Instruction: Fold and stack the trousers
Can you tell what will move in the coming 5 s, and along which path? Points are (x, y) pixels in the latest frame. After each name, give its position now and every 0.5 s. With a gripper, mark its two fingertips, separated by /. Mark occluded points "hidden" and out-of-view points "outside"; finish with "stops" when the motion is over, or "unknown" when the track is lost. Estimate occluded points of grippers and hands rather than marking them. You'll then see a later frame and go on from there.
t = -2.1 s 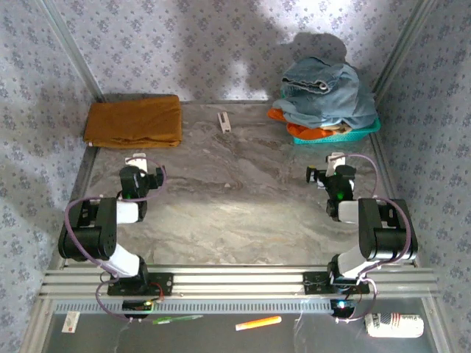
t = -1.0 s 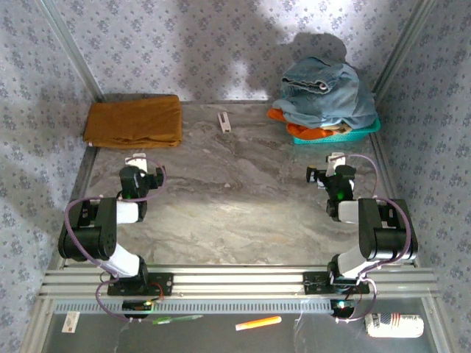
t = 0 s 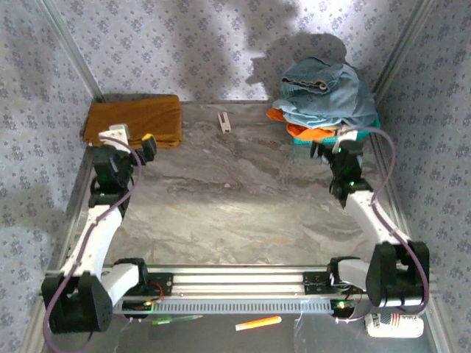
blue denim jeans: (327, 87) (327, 87) (327, 87) (321, 79) (314, 69) (261, 97) (225, 176) (223, 196) (224, 196) (224, 195) (226, 190)
robot's left gripper: (120, 140)/(148, 136) (113, 179)/(131, 160) (134, 183)/(150, 165) (137, 178)/(154, 161) (139, 175)/(155, 159) (133, 172)/(150, 155) (123, 178)/(140, 159) (158, 214)/(181, 205) (166, 245)/(190, 236) (178, 230)/(178, 229) (175, 207)/(175, 207)
robot's right gripper: (319, 141)/(347, 145) (333, 119)/(355, 135) (323, 86)/(340, 102) (323, 88)/(324, 89) (319, 64)/(320, 64) (260, 99)/(261, 99) (197, 172)/(221, 158) (271, 168)/(294, 170) (276, 217)/(289, 219) (278, 217)/(279, 217) (281, 199)/(282, 199)

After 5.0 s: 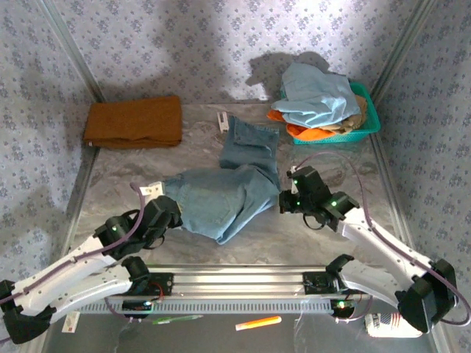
blue denim jeans: (226, 190) (227, 199) (227, 199) (227, 199) (230, 198) (233, 197) (235, 205) (230, 209) (227, 205) (226, 205) (224, 206)
robot's left gripper: (175, 207)/(175, 207) (153, 185)/(153, 185) (170, 231)/(194, 228) (171, 247)/(195, 238) (172, 247)/(191, 238) (176, 239)/(177, 239) (163, 202)/(163, 202) (159, 181)/(159, 181) (145, 177)/(162, 167) (160, 216)/(183, 206) (170, 230)/(172, 229)
robot's right gripper: (281, 199)/(282, 199) (295, 179)/(295, 179) (280, 215)/(302, 215) (278, 218)/(297, 220) (283, 217)/(284, 217) (286, 211)/(287, 211) (306, 189)/(307, 189) (278, 154)/(279, 154) (251, 141)/(273, 139) (263, 224)/(275, 219) (265, 226)/(268, 225)

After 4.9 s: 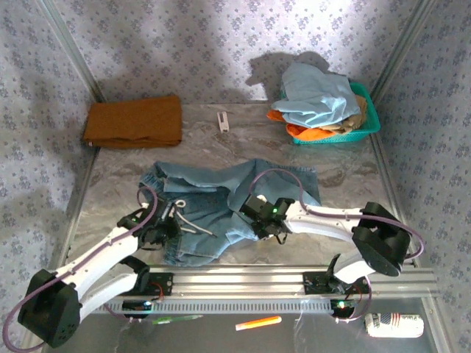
blue denim jeans: (224, 206) (221, 207) (221, 205) (227, 201) (227, 201) (227, 201) (228, 199) (230, 196) (229, 196) (223, 195) (215, 195)
robot's left gripper: (167, 232)/(175, 229) (168, 225)/(168, 225) (149, 209)/(149, 209) (137, 204)/(137, 204) (126, 203)/(144, 186) (154, 188)/(172, 175) (154, 196)/(170, 182) (151, 197)/(167, 182) (163, 184)/(179, 170) (145, 192)/(156, 175) (137, 180)/(151, 162)
robot's right gripper: (261, 229)/(269, 225) (277, 212)/(277, 212) (298, 173)/(298, 173) (299, 148)/(303, 147) (280, 169)/(299, 166) (275, 218)/(291, 214) (310, 193)/(310, 193) (370, 155)/(392, 170) (317, 181)/(333, 189) (318, 171)/(333, 180) (343, 175)/(357, 192)

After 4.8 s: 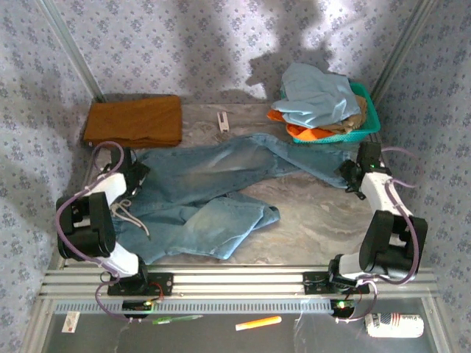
robot's left gripper: (132, 190)/(143, 172) (183, 162)/(203, 154) (240, 174)/(260, 181) (259, 181)/(259, 181) (257, 184)/(262, 188) (206, 171)/(227, 173) (157, 197)/(174, 184) (153, 188)/(170, 175) (147, 202)/(166, 187) stops
robot's right gripper: (342, 173)/(358, 188) (341, 176)/(347, 186) (350, 175)/(351, 175) (361, 167)/(361, 167) (365, 166)/(368, 174) (328, 173)/(328, 173) (319, 175)/(322, 178) (269, 207)/(286, 209) (271, 212)/(271, 212) (274, 186)/(275, 186) (205, 184)/(212, 183)

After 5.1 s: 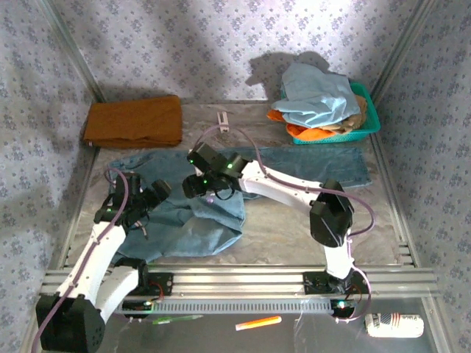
blue denim jeans: (212, 195) (212, 195) (212, 195) (213, 191) (230, 202) (230, 202) (232, 202) (238, 202) stops
robot's left gripper: (146, 205)/(164, 189) (151, 207)/(169, 192) (152, 208)/(170, 192) (152, 206)/(170, 191) (154, 205)/(171, 190) (152, 216)/(169, 199) (143, 217)/(158, 196) (135, 209)/(149, 187) (141, 192)/(157, 175) (162, 242)/(185, 240) (168, 244)/(176, 244)
robot's right gripper: (189, 190)/(201, 186) (227, 163)/(245, 163) (221, 177)/(221, 177) (268, 152)/(268, 152) (327, 194)/(351, 204) (299, 203)/(299, 203) (308, 210)/(309, 210) (339, 214)/(340, 215) (334, 200)/(335, 201) (284, 213)/(299, 218) (281, 231)/(296, 234)

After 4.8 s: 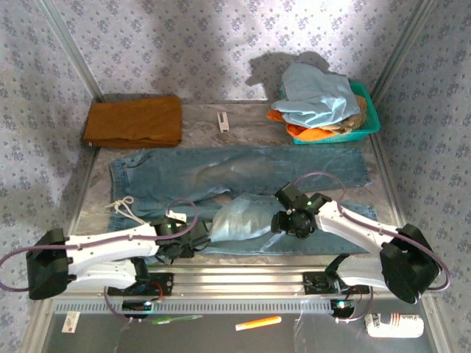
blue denim jeans: (238, 202) (238, 202) (238, 202) (238, 202) (240, 203) (242, 205) (244, 206) (246, 206) (247, 207) (247, 207) (246, 203)
robot's left gripper: (164, 246)/(186, 246) (170, 241)/(170, 241) (169, 235)/(169, 235) (164, 223)/(188, 222) (151, 215)/(165, 206) (146, 215)/(157, 202) (143, 191)/(158, 174) (136, 196)/(148, 177) (130, 192)/(142, 171) (142, 184)/(153, 165) (140, 183)/(150, 165)
robot's right gripper: (277, 228)/(293, 231) (286, 229)/(300, 233) (299, 225)/(312, 230) (306, 217)/(310, 219) (313, 210)/(313, 210) (326, 223)/(326, 223) (327, 182)/(327, 182) (341, 187)/(341, 187) (338, 192)/(338, 192) (312, 205)/(315, 207) (312, 207)/(315, 209)

